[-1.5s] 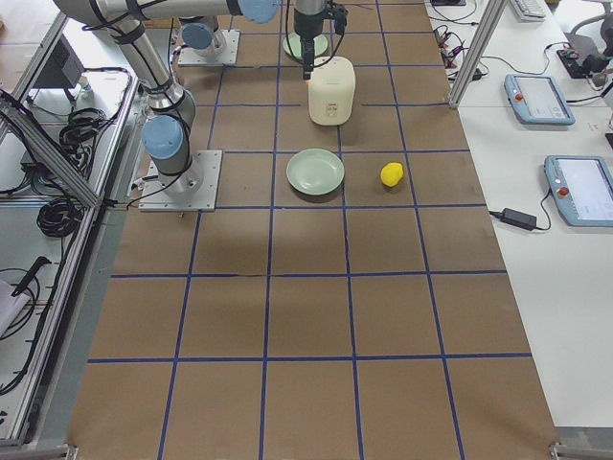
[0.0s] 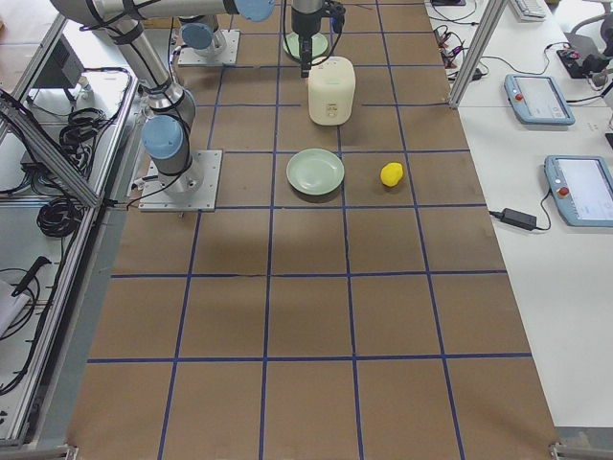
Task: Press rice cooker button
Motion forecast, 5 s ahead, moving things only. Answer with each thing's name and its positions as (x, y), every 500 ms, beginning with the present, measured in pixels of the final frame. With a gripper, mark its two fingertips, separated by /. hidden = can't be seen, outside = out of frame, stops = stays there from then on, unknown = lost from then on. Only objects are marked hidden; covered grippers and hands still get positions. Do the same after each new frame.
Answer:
black robot gripper: (305, 78)/(305, 75) (310, 73)/(312, 71) (316, 68)/(319, 66) (322, 65)/(326, 64) (329, 69)/(334, 68) (337, 73)/(342, 73) (338, 77)/(343, 77) (339, 79)/(344, 79) stops

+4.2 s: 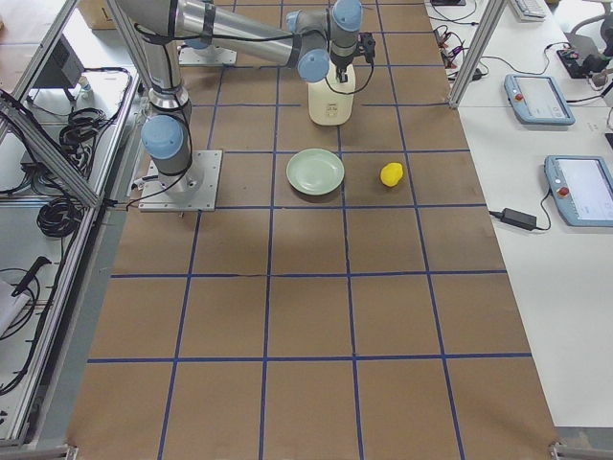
cream rice cooker: (331, 90) (331, 90) (331, 90) (331, 87) (331, 80) stops
black robot gripper: (340, 81)/(345, 81) (340, 83)/(345, 83) (340, 84)/(345, 84) (336, 81)/(340, 80) (326, 73)/(331, 73) (319, 68)/(323, 67) (316, 70)/(319, 68) (314, 72)/(315, 69) (321, 72)/(322, 69) (332, 73)/(333, 70) (336, 73)/(337, 70)

